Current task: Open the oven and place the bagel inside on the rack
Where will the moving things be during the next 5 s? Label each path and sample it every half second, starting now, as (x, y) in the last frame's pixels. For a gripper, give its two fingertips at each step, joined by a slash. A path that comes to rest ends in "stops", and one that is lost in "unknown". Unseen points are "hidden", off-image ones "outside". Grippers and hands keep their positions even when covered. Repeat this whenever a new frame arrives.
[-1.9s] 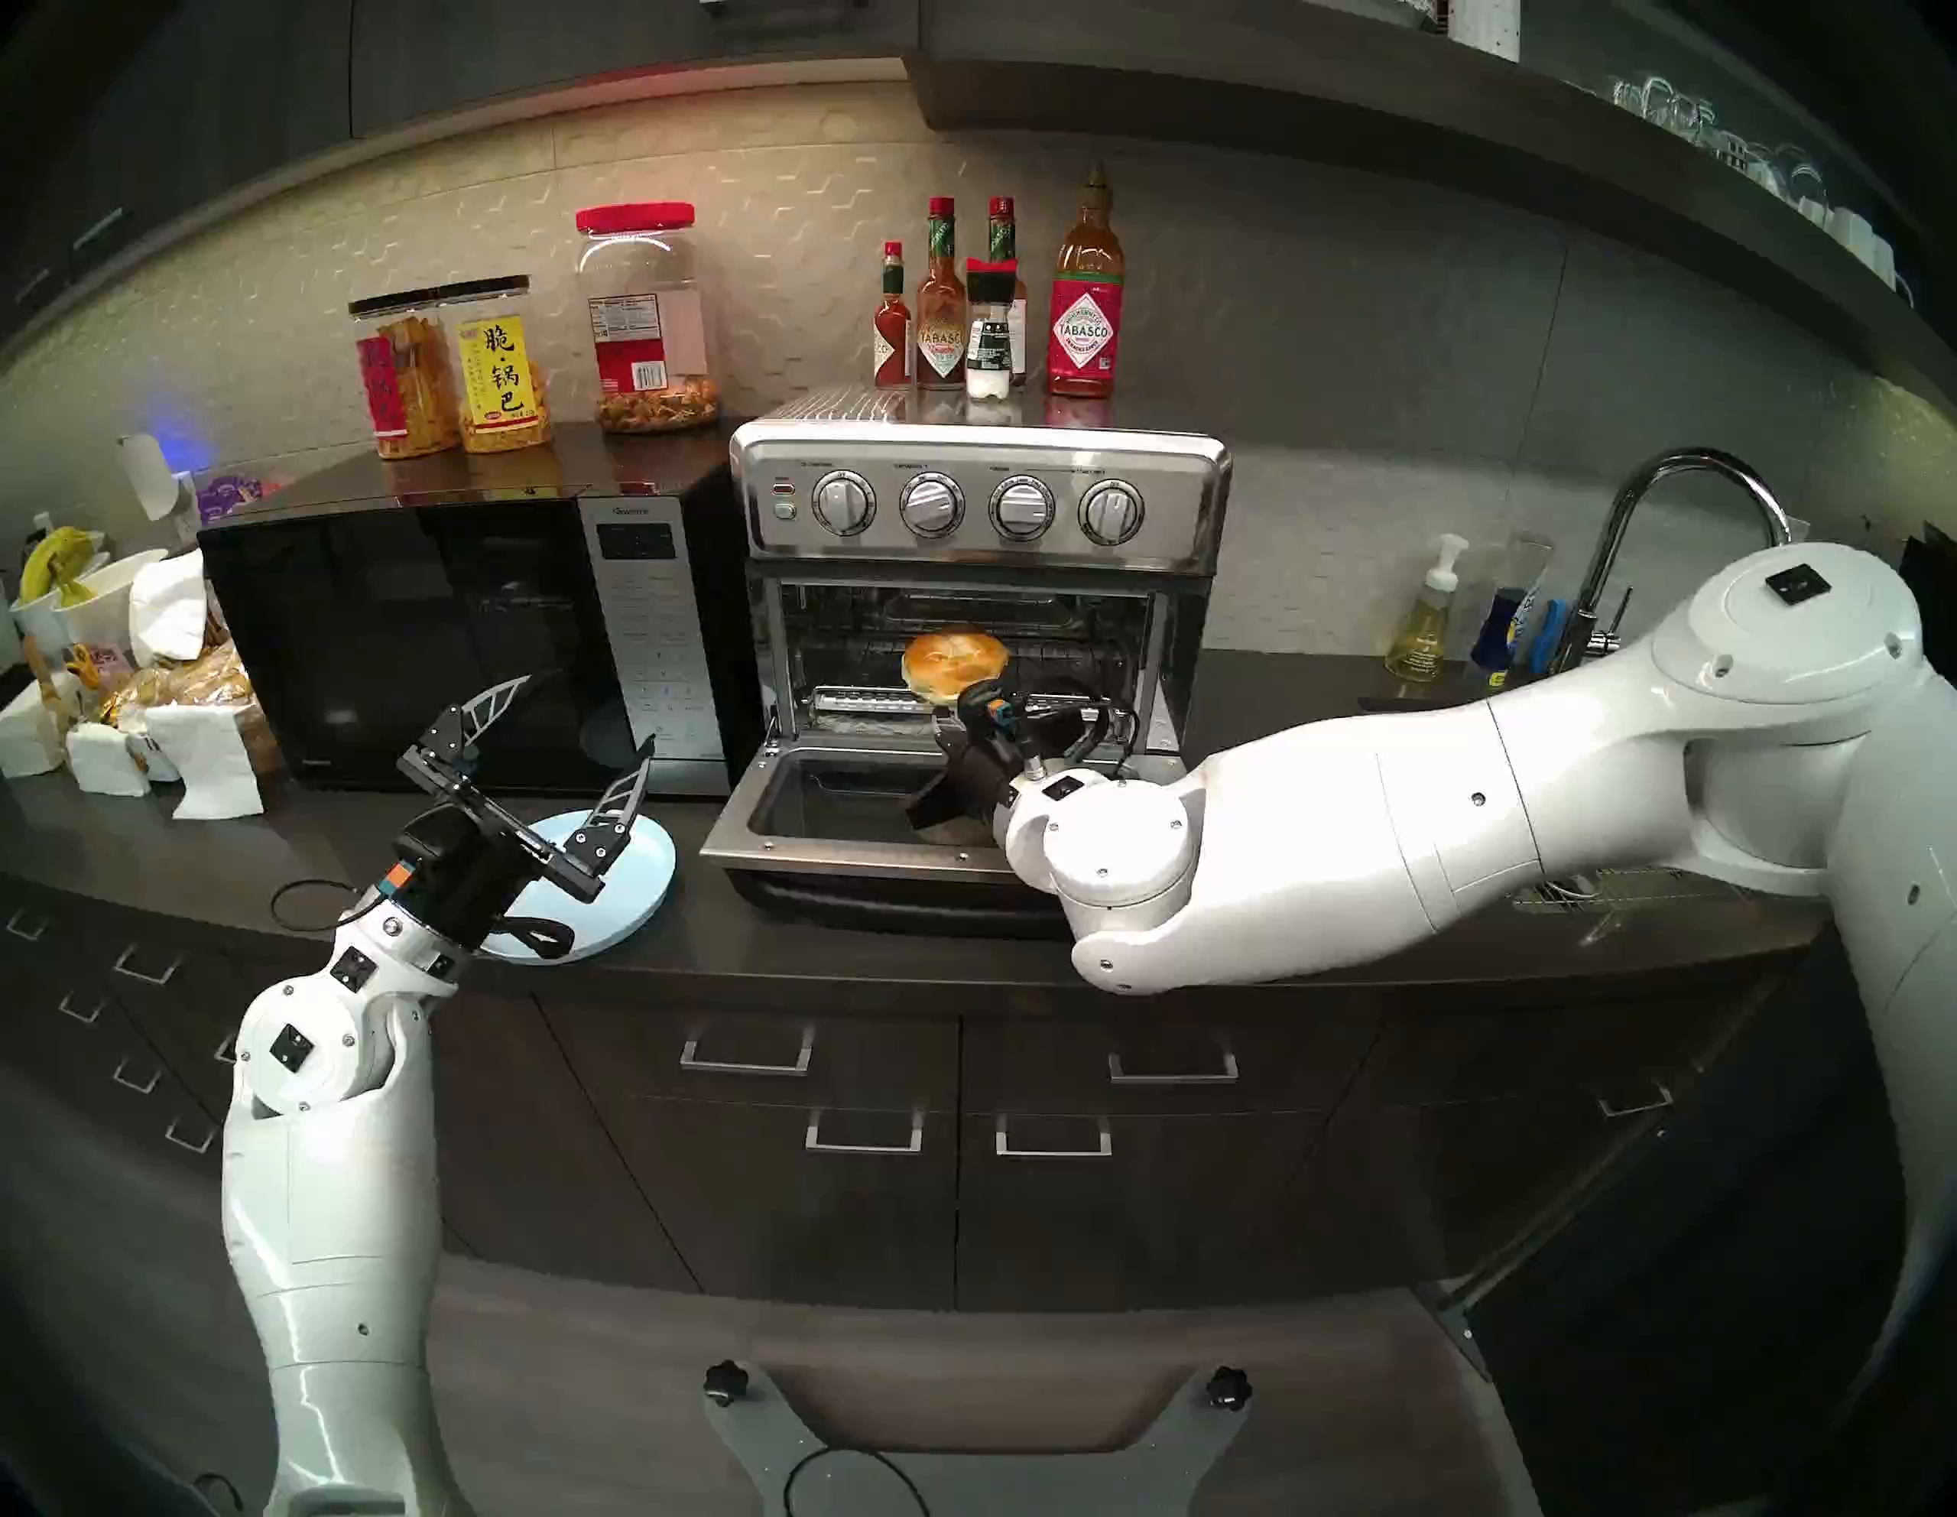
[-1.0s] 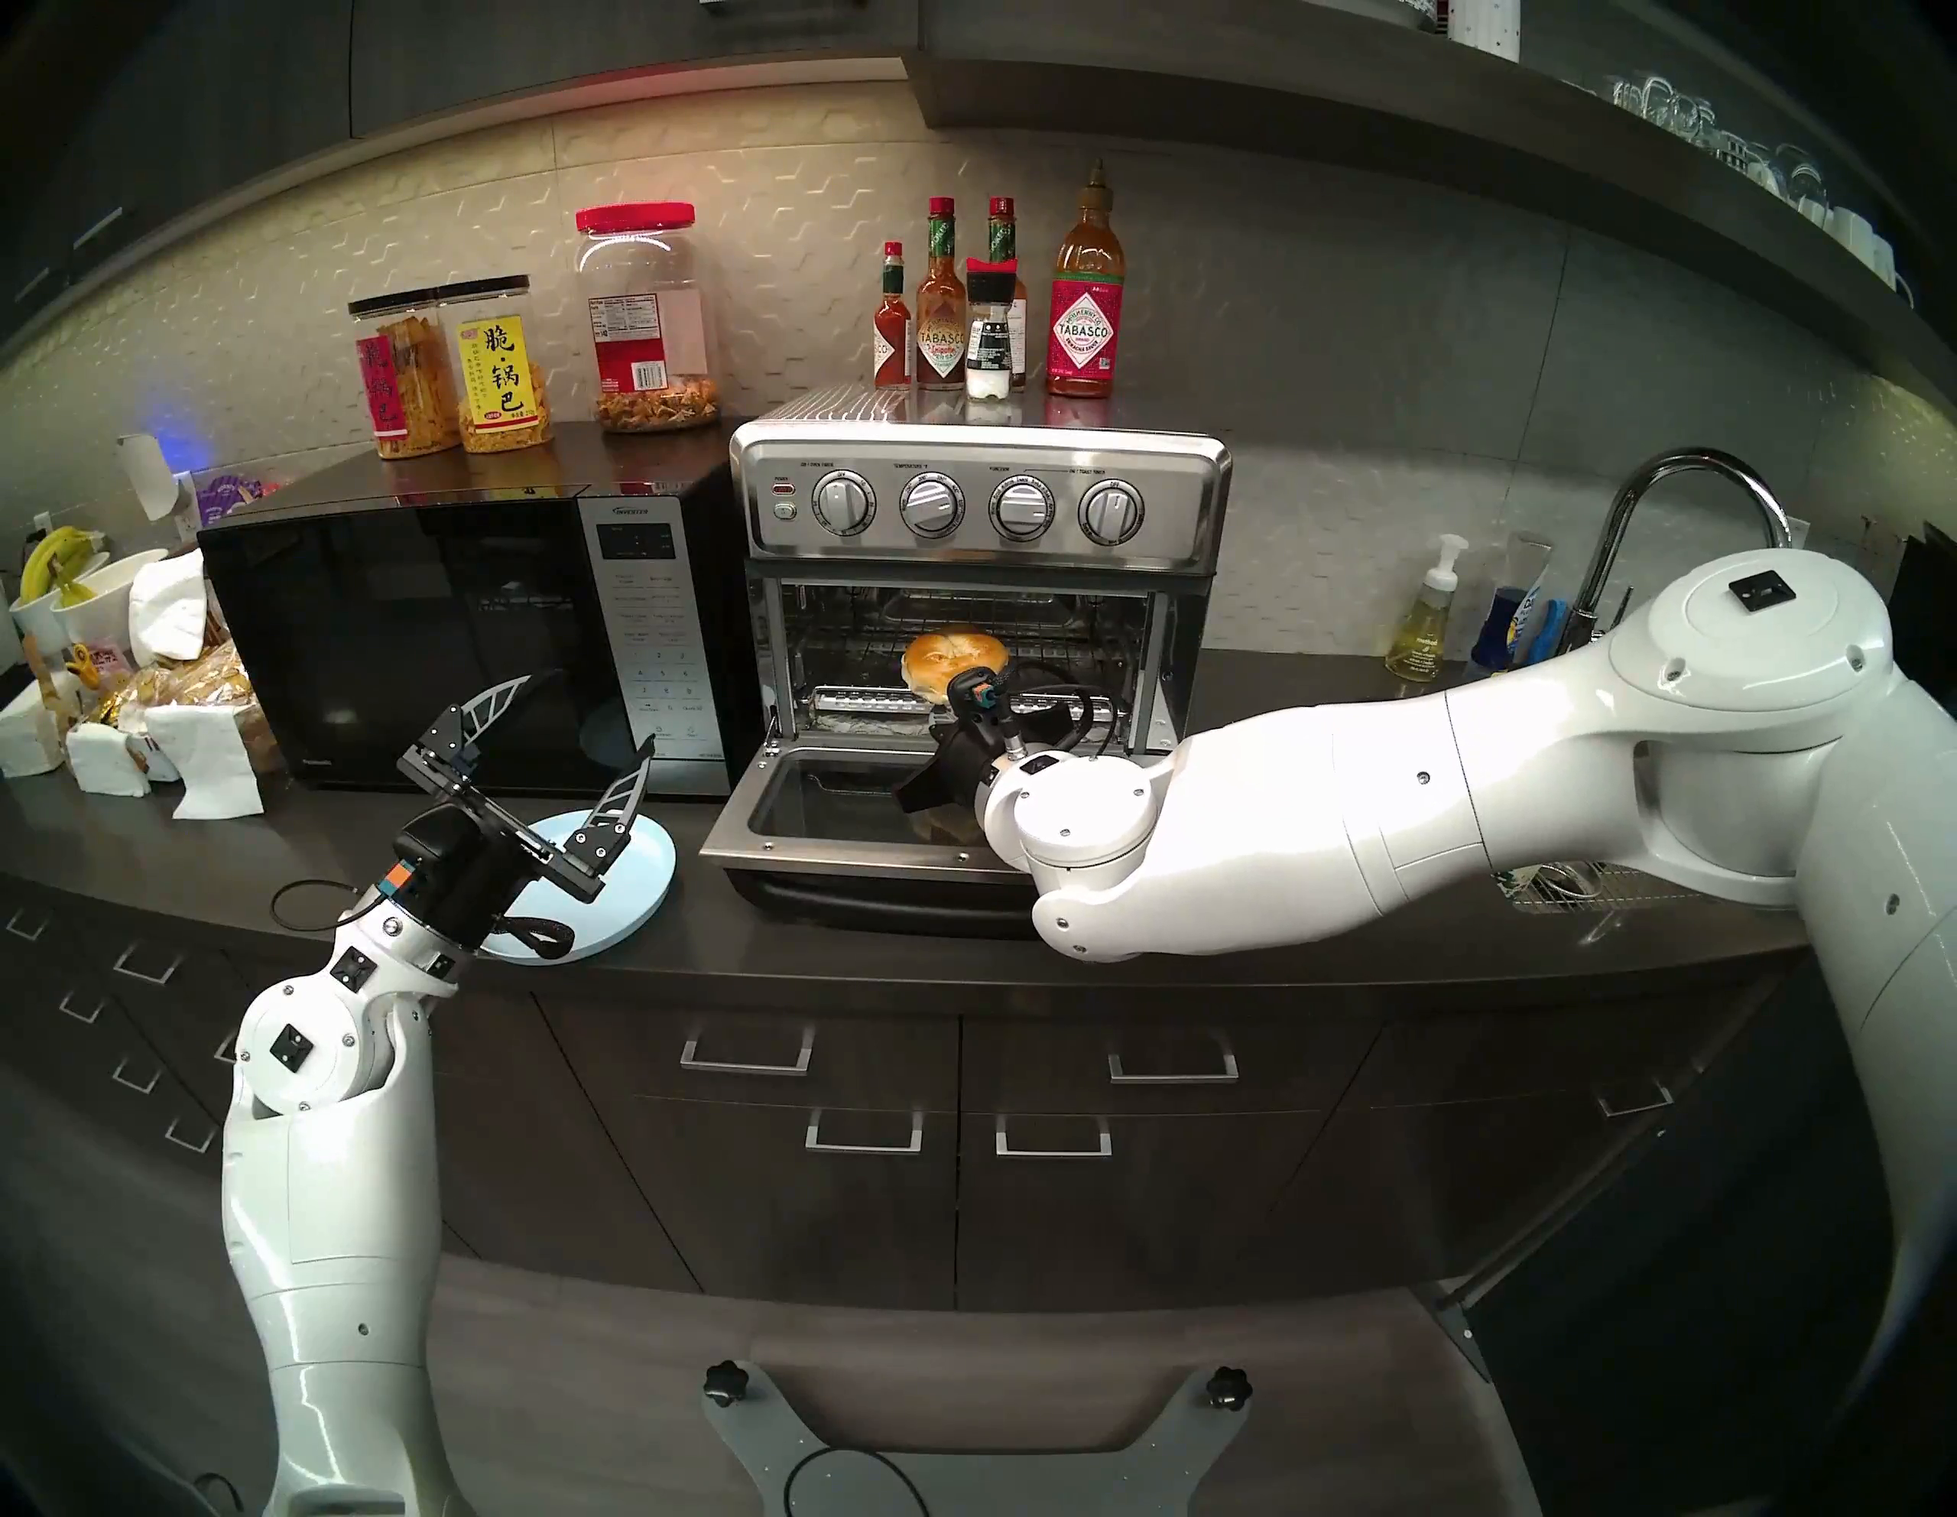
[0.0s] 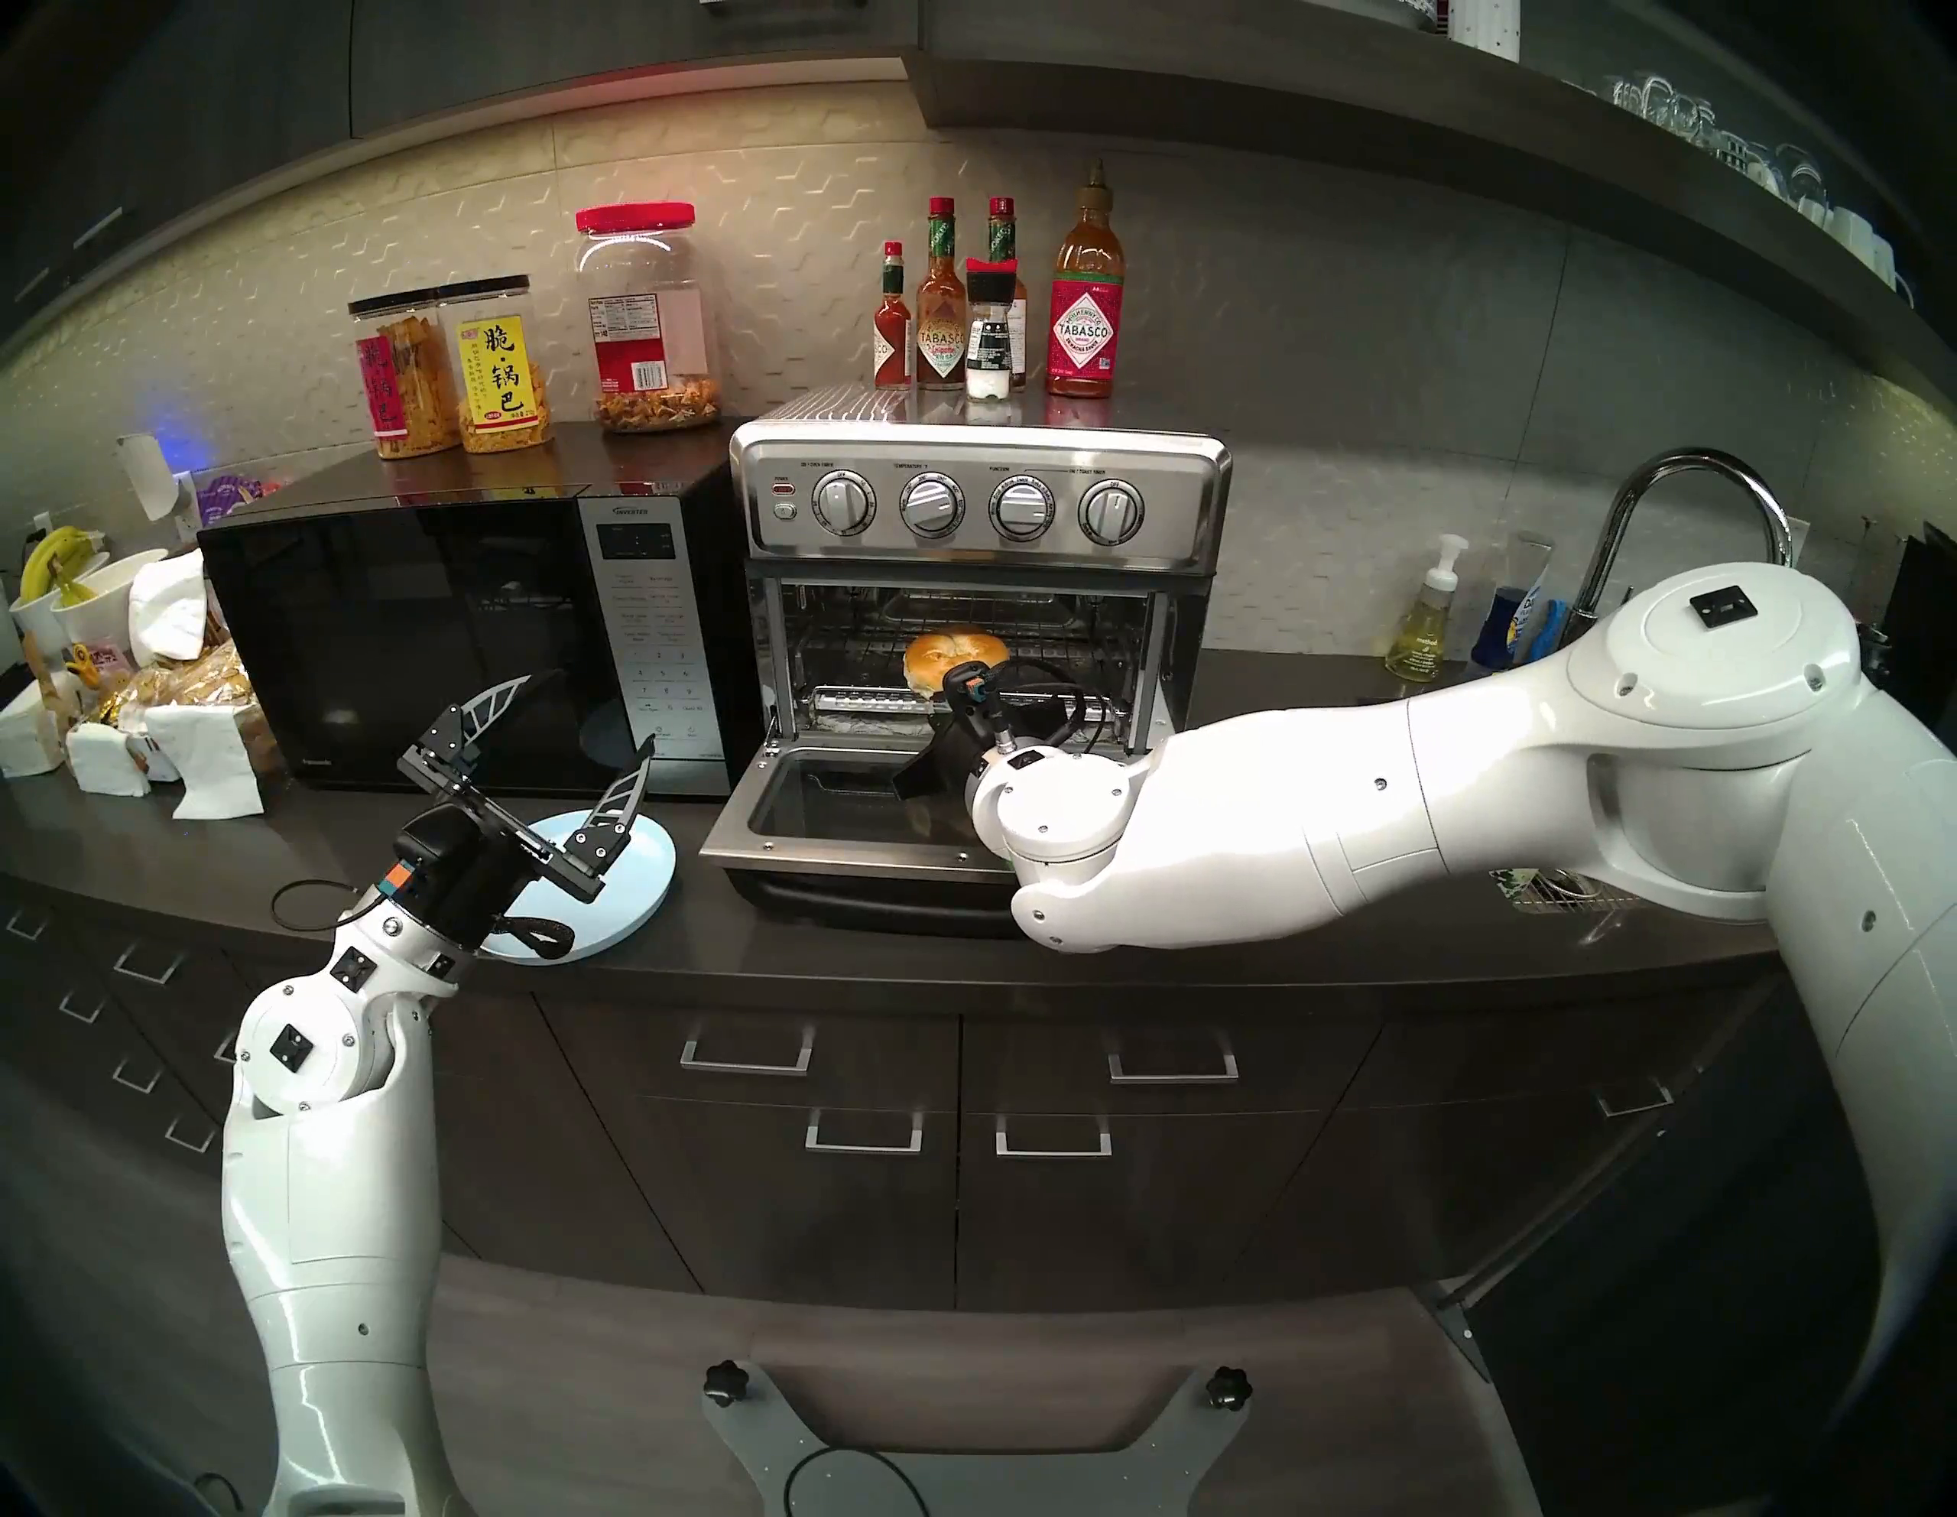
robot's right gripper: (938, 698)/(935, 700) (944, 684)/(942, 686) (947, 677)/(944, 678) (946, 671)/(943, 672) (939, 686)/(936, 687) (990, 719)/(987, 721) (1014, 723)/(1011, 725) (1056, 792)/(1054, 795) (1023, 816)/(1021, 819) (1008, 908)/(1006, 912) (985, 897)/(984, 901)

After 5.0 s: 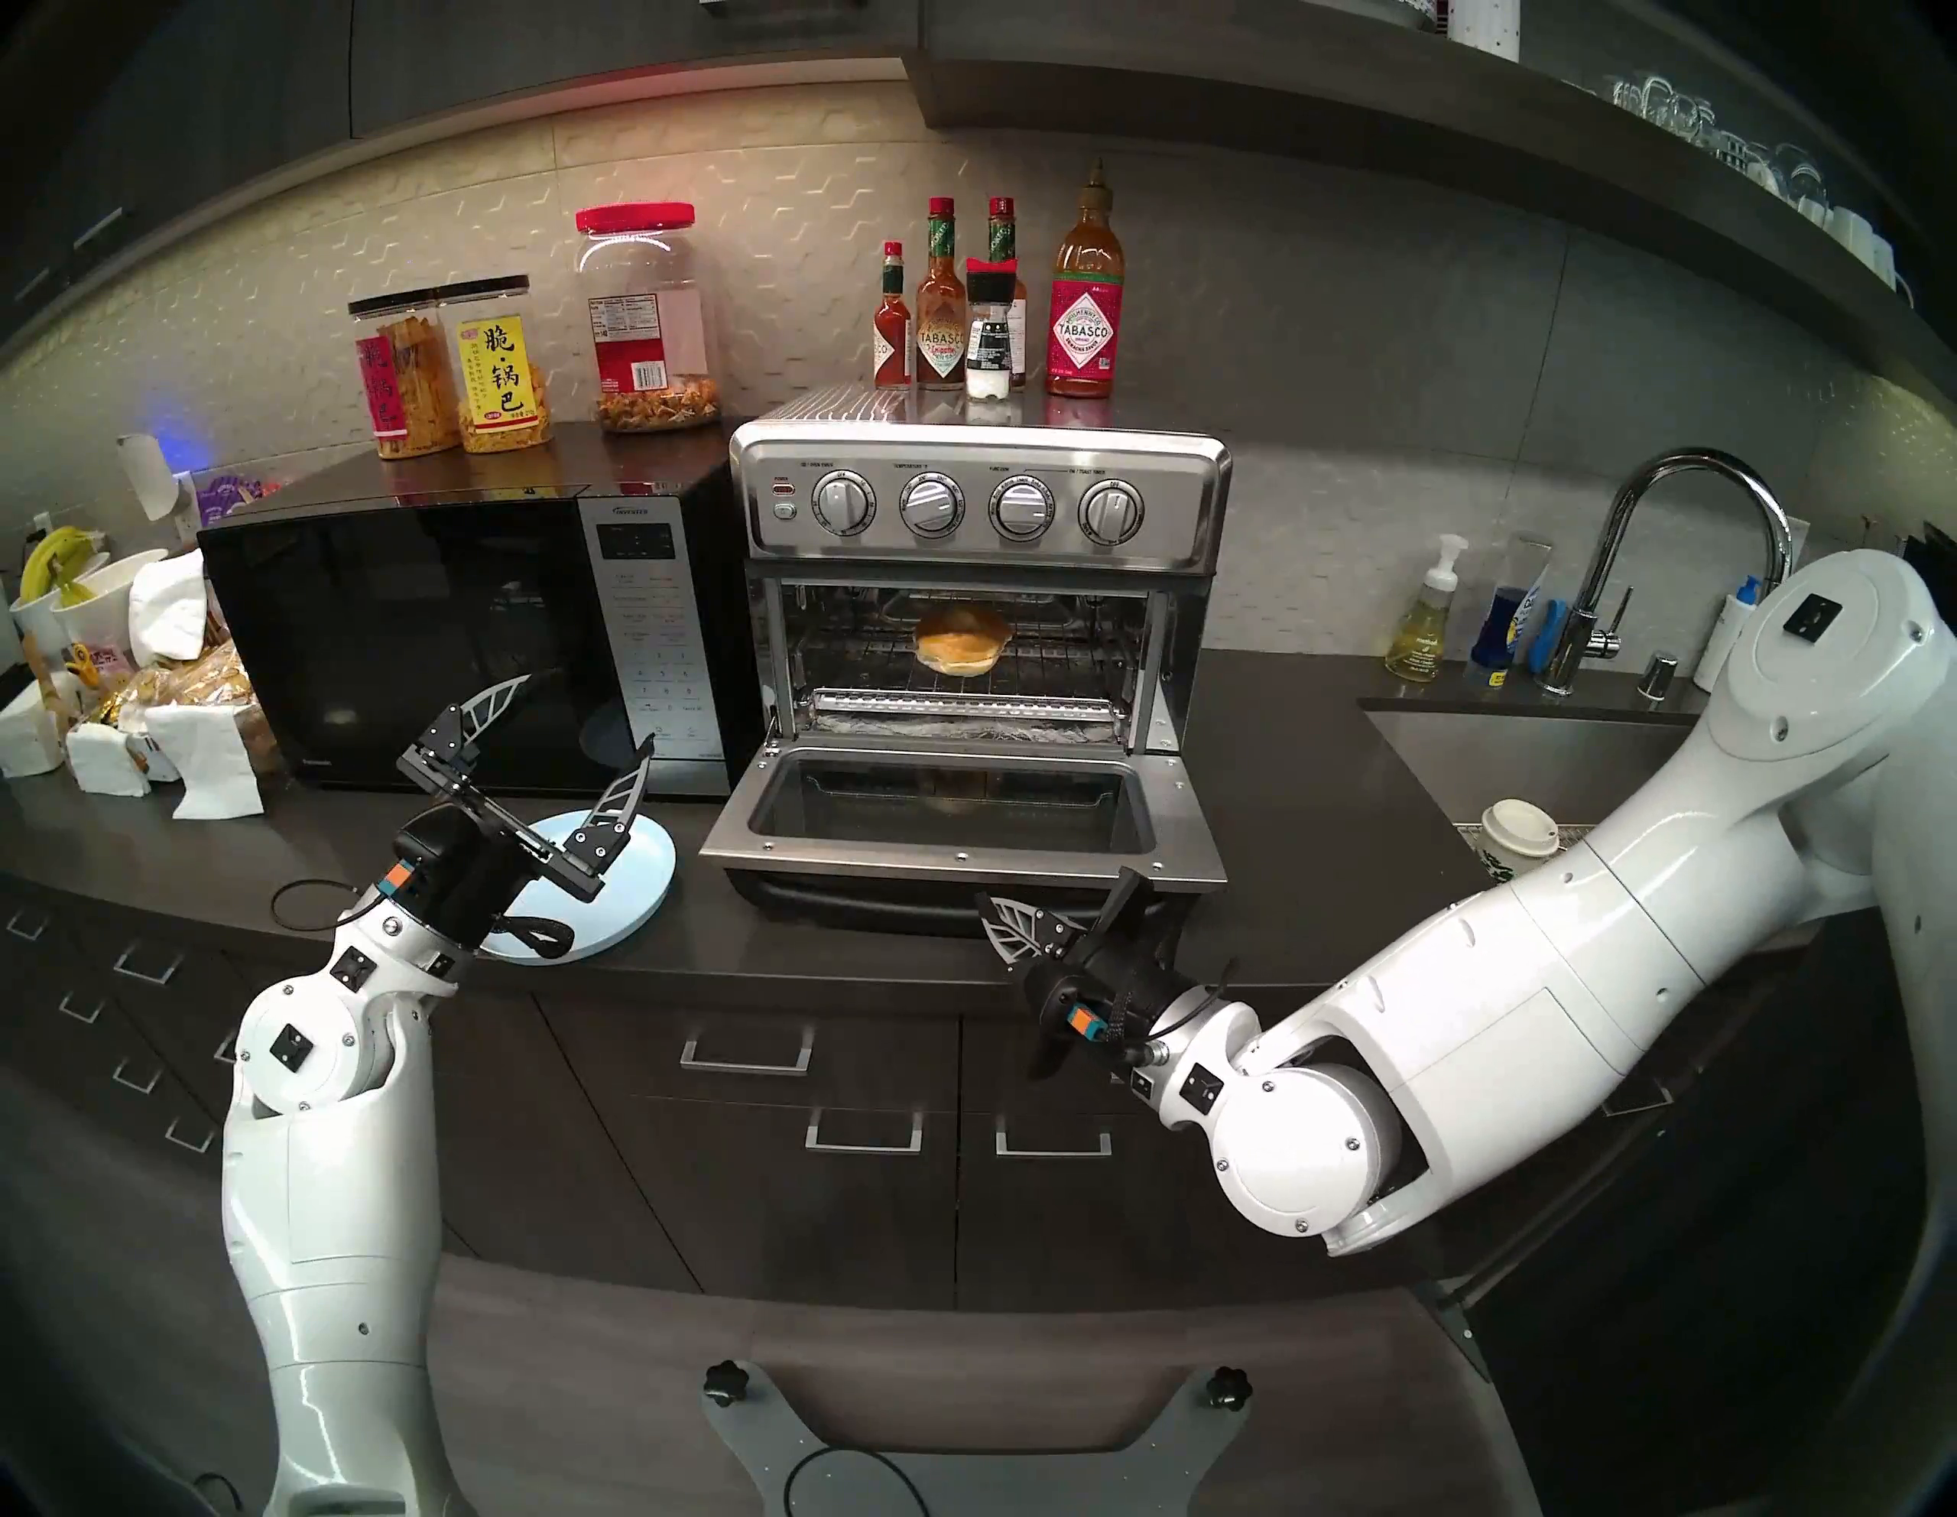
steel and glass oven door: (963, 814) (963, 814) (963, 810) (963, 803) (964, 776) (965, 727) (968, 686) (969, 670) stops
robot's right gripper: (985, 897)/(984, 901) (968, 901)/(967, 904) (962, 884)/(961, 887) (961, 861)/(960, 865) (954, 815)/(953, 818) (944, 735)/(943, 739) (1006, 536)/(1005, 540) (1100, 462)/(1099, 466) (1165, 602)/(1163, 606) (1281, 633)/(1278, 636) (1393, 650)/(1389, 652)

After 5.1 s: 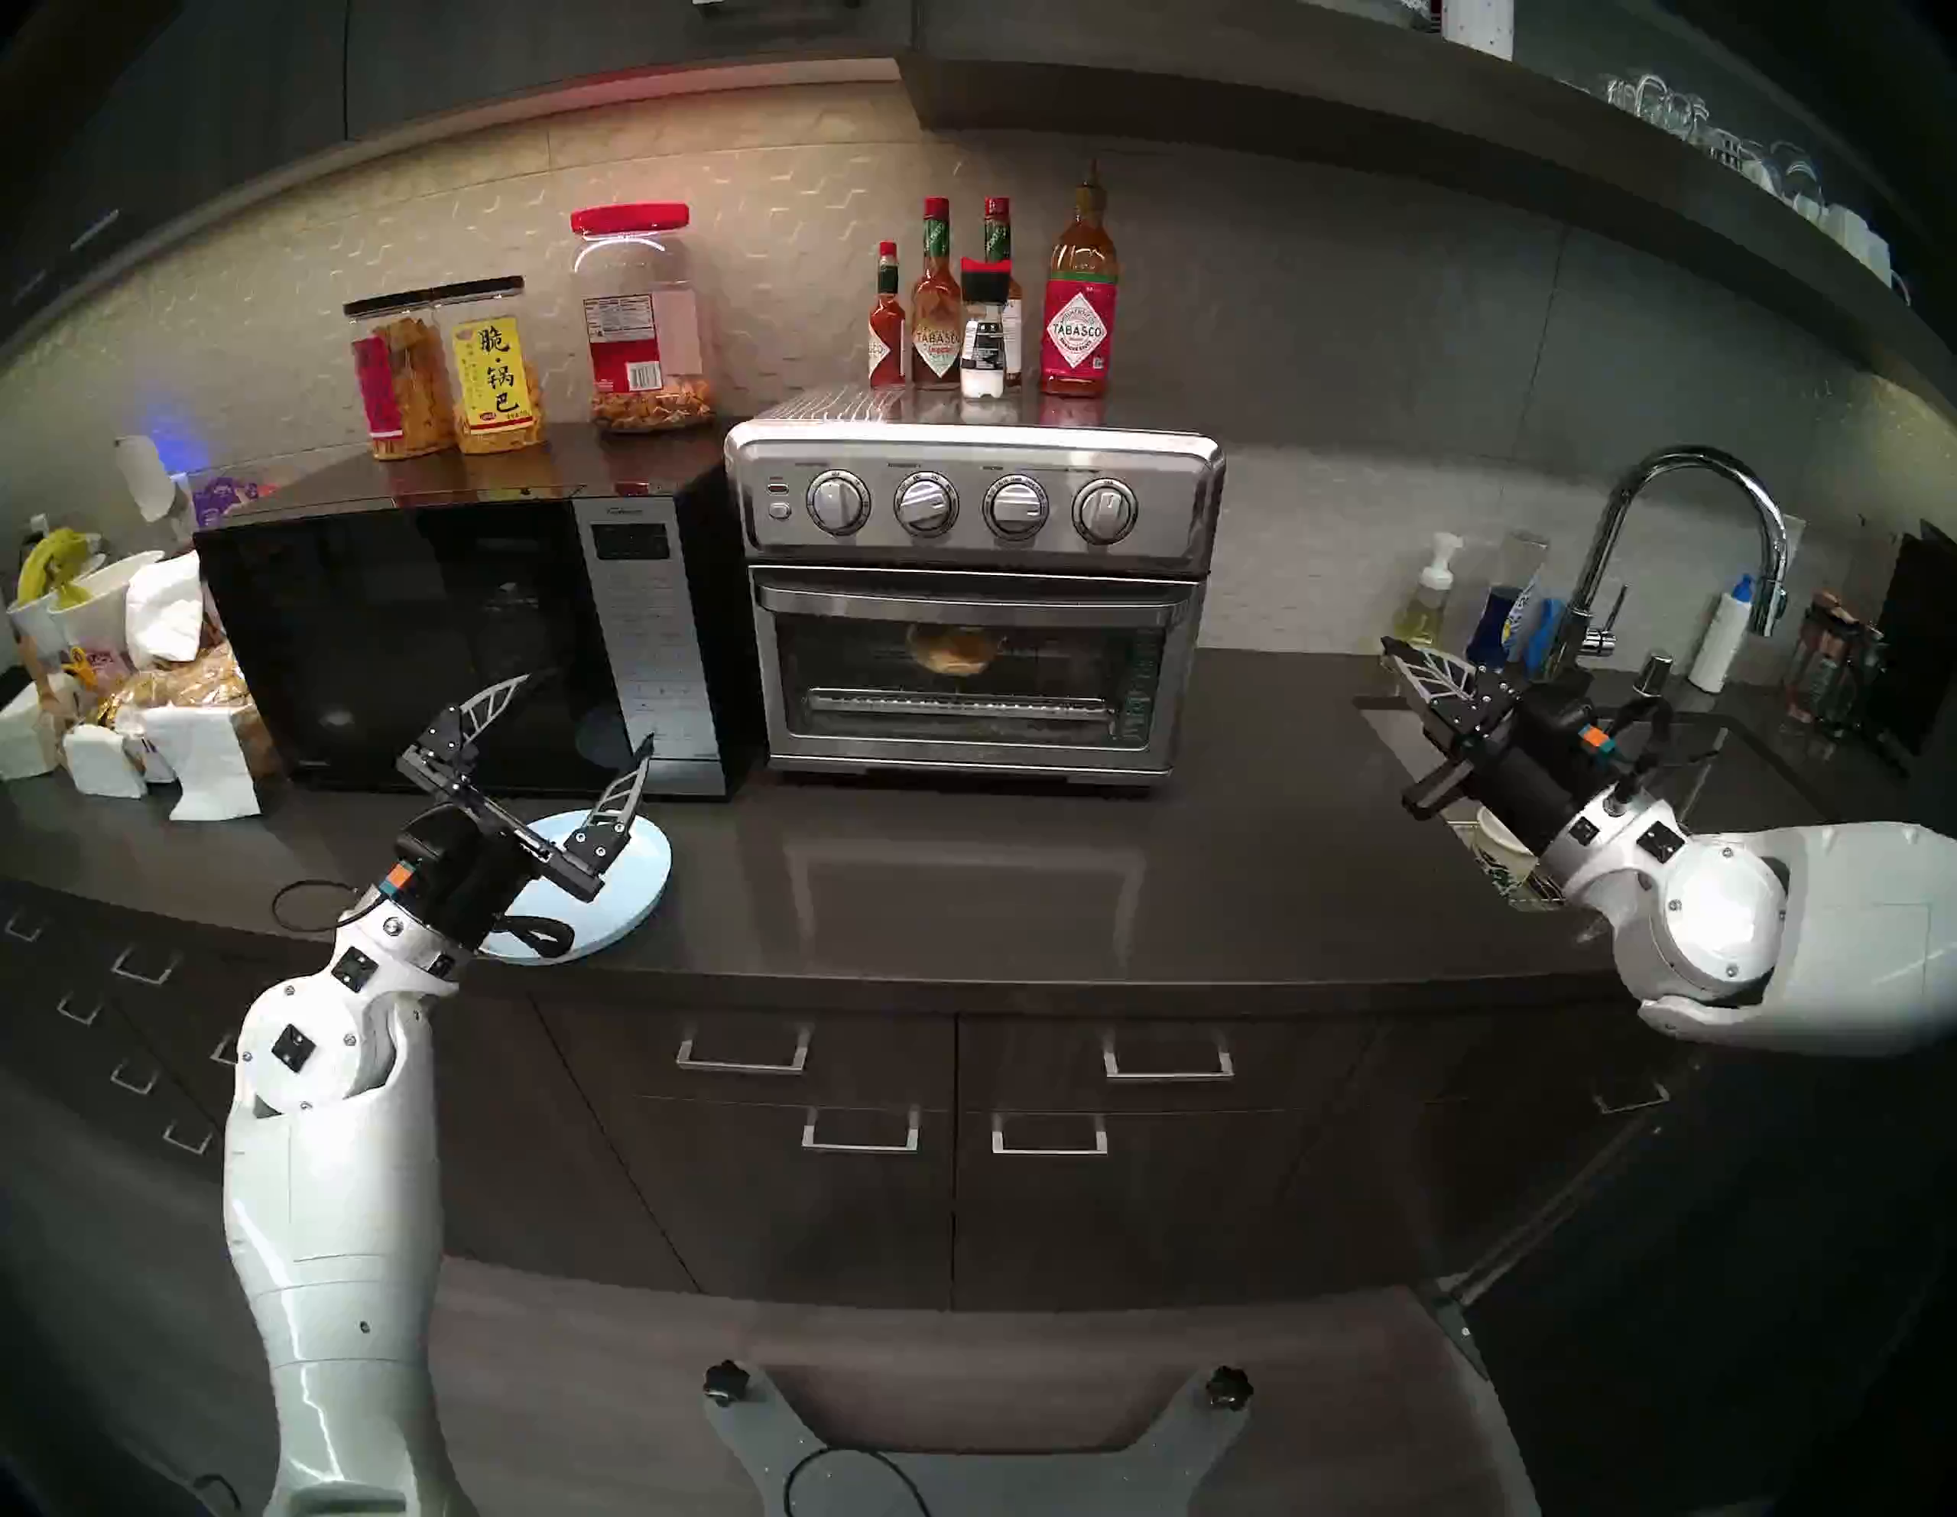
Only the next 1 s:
robot's right gripper: (1395, 648)/(1392, 650) (1400, 653)/(1372, 671) (1375, 658)/(1346, 677)

